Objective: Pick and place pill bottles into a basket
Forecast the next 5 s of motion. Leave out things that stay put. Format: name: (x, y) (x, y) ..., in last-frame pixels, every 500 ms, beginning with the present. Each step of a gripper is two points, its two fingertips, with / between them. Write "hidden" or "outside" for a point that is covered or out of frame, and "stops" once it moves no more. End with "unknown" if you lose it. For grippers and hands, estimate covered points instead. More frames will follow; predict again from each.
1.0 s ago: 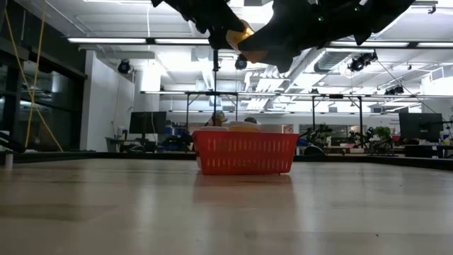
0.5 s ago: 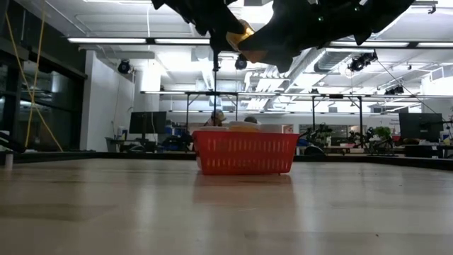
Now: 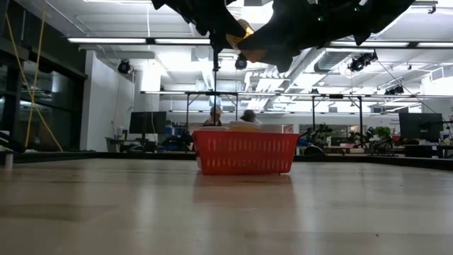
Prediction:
amber pill bottle: (247, 41) (247, 41) (247, 39) (248, 38) (244, 32) (238, 37) (228, 36) (220, 56) (217, 71) (215, 89) (213, 105)
robot's left gripper: (249, 48)/(245, 34) (250, 47)/(246, 33) (252, 44)/(248, 30) (251, 46)/(248, 32) (247, 40)/(245, 27) (239, 47)/(238, 31) (228, 47)/(225, 28) (220, 68)/(216, 49) (220, 82)/(215, 67) (218, 97)/(214, 84) (217, 110)/(212, 100)
robot's right gripper: (238, 46)/(238, 55) (238, 50)/(240, 61) (246, 71)/(248, 80) (262, 91)/(264, 96) (286, 78)/(291, 82) (310, 84)/(319, 87) (312, 87)/(323, 89) (315, 90)/(326, 92) stops

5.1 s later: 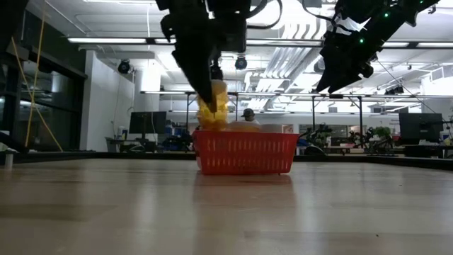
amber pill bottle: (212, 108) (215, 132) (215, 138) stops
robot's left gripper: (214, 113)/(209, 103) (217, 123)/(210, 113) (222, 93)/(220, 83) (250, 22)/(251, 20) (167, 33)/(166, 31) (133, 41)/(132, 39) (131, 51)/(130, 49) (120, 47)/(118, 46) (115, 46)/(114, 44) (115, 59)/(113, 57) (116, 61)/(112, 57)
robot's right gripper: (317, 91)/(327, 93) (317, 91)/(327, 93) (315, 90)/(324, 92) (303, 73)/(307, 81) (292, 52)/(295, 65) (285, 50)/(285, 58) (330, 38)/(330, 38) (362, 40)/(362, 40) (355, 54)/(355, 54) (354, 59)/(354, 59) (354, 60)/(354, 60)

